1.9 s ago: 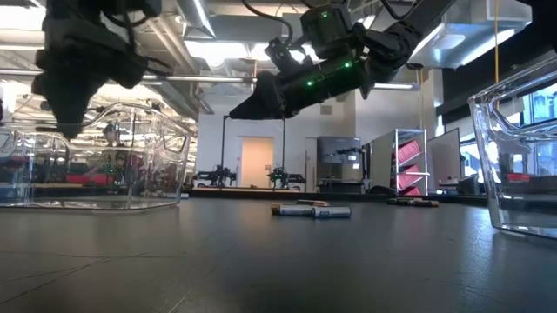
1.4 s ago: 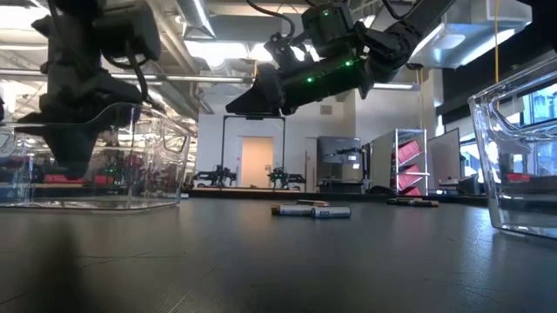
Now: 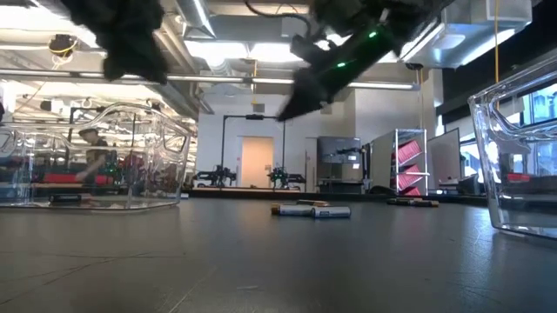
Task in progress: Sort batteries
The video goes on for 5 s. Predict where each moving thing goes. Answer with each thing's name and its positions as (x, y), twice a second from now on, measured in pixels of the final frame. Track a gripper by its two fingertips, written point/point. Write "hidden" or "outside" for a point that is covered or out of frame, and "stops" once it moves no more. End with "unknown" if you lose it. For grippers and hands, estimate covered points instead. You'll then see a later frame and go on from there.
black and copper battery: (425, 203) (425, 203) (425, 203) (425, 203) (425, 203) (415, 203) (393, 194) (363, 178) (333, 162) (287, 65) (266, 16)
left gripper: (111, 78)/(162, 82) (191, 87)/(197, 78) (187, 98)/(192, 88) (187, 98)/(192, 88) (187, 98)/(192, 88) (190, 95)/(194, 85) (192, 93)/(196, 83) (194, 90)/(197, 81) (196, 88)/(199, 79) (227, 58)/(228, 42) (258, 32)/(256, 12)
right gripper: (279, 121)/(278, 117) (414, 186)/(412, 183) (433, 202)/(432, 199) (428, 200)/(425, 198) (448, 203)/(445, 201) (434, 205)/(430, 203) (408, 196)/(405, 194) (375, 180)/(372, 177) (342, 164)/(339, 161) (288, 70)/(287, 65) (265, 24)/(265, 19)

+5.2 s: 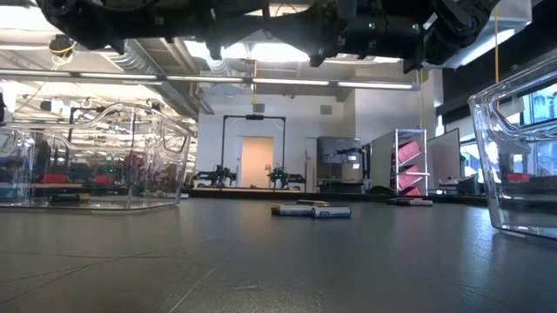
black and copper battery: (266, 15) hidden hidden hidden hidden hidden (64, 163) (53, 189) (52, 197) stops
left gripper: (269, 24)/(265, 4) (265, 25)/(264, 9) (262, 25)/(262, 14) (259, 25)/(260, 19) (194, 74)/(197, 69) (130, 123)/(134, 120) (75, 168)/(79, 167) (66, 190)/(73, 187) (79, 140)/(113, 145) (141, 93)/(165, 90) (177, 87)/(183, 75)
right gripper: (265, 24)/(265, 19) (268, 47)/(269, 42) (271, 70)/(273, 65) (274, 93)/(278, 89) (275, 97)/(277, 92) (277, 100)/(277, 96) (277, 103)/(276, 99) (277, 102)/(276, 98) (291, 116)/(289, 112) (371, 166)/(368, 163) (430, 203)/(428, 199)

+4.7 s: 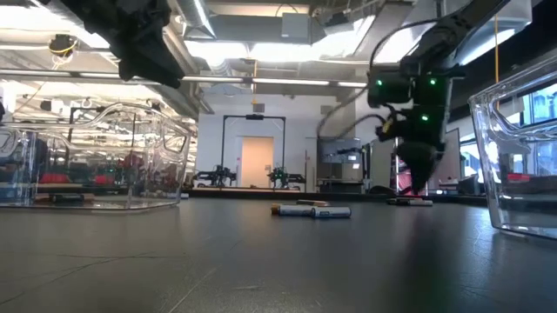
white battery: (420, 203) (420, 203) (420, 203) (420, 203) (415, 203) (390, 203) (362, 203) (339, 203) hidden hidden hidden
left gripper: (177, 87)/(183, 75) (178, 88)/(184, 76) (178, 88)/(184, 76) (178, 88)/(184, 76) (178, 88)/(184, 76) (178, 88)/(184, 76) (178, 88)/(184, 76) (178, 88)/(184, 76) (178, 88)/(184, 76) (184, 91)/(190, 79) (191, 95)/(197, 83)
right gripper: (417, 194)/(414, 191) (440, 209)/(438, 204) (438, 209)/(436, 204) (437, 206)/(435, 203) (433, 203)/(430, 201) (411, 199)/(406, 197) (368, 185)/(360, 184) (332, 197)/(317, 195) (327, 199)/(314, 196) (329, 201)/(320, 197) (331, 204)/(325, 201)

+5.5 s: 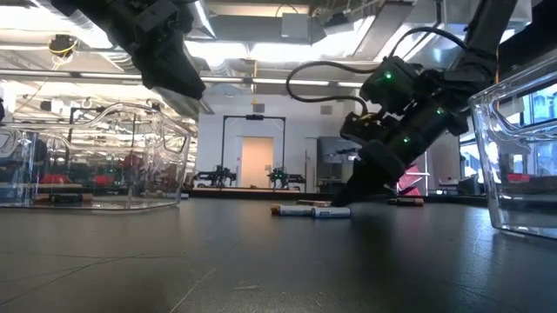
white battery: (326, 204) (270, 131) (257, 109) (257, 107) hidden hidden hidden hidden hidden hidden hidden
left gripper: (198, 98)/(205, 87) (245, 90)/(247, 83) (248, 101)/(254, 96) (249, 106)/(253, 101) (263, 83)/(265, 77) (265, 80)/(266, 73) (264, 84)/(264, 76) stops
right gripper: (334, 208)/(331, 204) (277, 138)/(275, 133) (261, 115)/(260, 109) (260, 113)/(259, 107) (267, 93)/(268, 83) outside outside outside outside outside outside

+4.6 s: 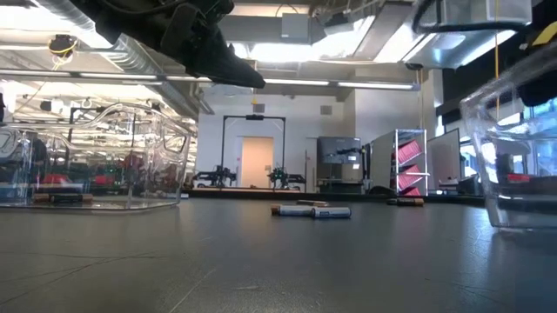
black and copper battery: (410, 202) (410, 202) (410, 202) (410, 202) (410, 202) (410, 202) (407, 202) (371, 175) (330, 94) (314, 58) (313, 57)
left gripper: (263, 87)/(263, 80) (263, 87)/(263, 80) (263, 87)/(263, 80) (262, 89)/(262, 80) (262, 89)/(261, 80) (262, 89)/(261, 80) (262, 89)/(262, 78) (260, 97)/(262, 86) (285, 79)/(288, 65) (306, 64)/(310, 49) (313, 57)/(317, 44)
right gripper: outside outside outside (416, 138)/(413, 136) (409, 183)/(406, 180) (417, 201)/(413, 197) (413, 205)/(408, 201) (376, 179)/(372, 175) (333, 104)/(331, 98) (314, 70)/(313, 62) (312, 67)/(311, 59)

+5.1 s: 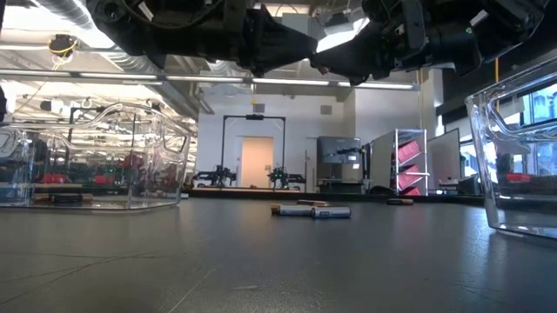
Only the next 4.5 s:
black and copper battery: (71, 198) (71, 198) (71, 198) (71, 198) (72, 198) (72, 198) (74, 198) (85, 199) (93, 199) (98, 200)
black and copper battery: (52, 197) (52, 197) (52, 197) (52, 197) (52, 197) (52, 197) (54, 198) (63, 199) (70, 199) (73, 199)
black and copper battery: (312, 57) (306, 58) (210, 74) (95, 130) (79, 151) (63, 172) (51, 189) (52, 192) stops
left gripper: (313, 56)/(317, 43) (307, 55)/(310, 46) (210, 72)/(213, 67) (105, 125)/(111, 123) (90, 148)/(97, 146) (75, 171)/(83, 169) (76, 178)/(84, 174) (138, 119)/(146, 109) (174, 88)/(181, 75) (170, 99)/(178, 88)
right gripper: (312, 66)/(311, 58) (312, 69)/(311, 58) (313, 83)/(312, 71) (312, 76)/(309, 63) (313, 77)/(309, 64) (313, 77)/(310, 65) (320, 88)/(317, 77) (356, 139)/(350, 134) (382, 179)/(376, 176) (394, 201)/(389, 197)

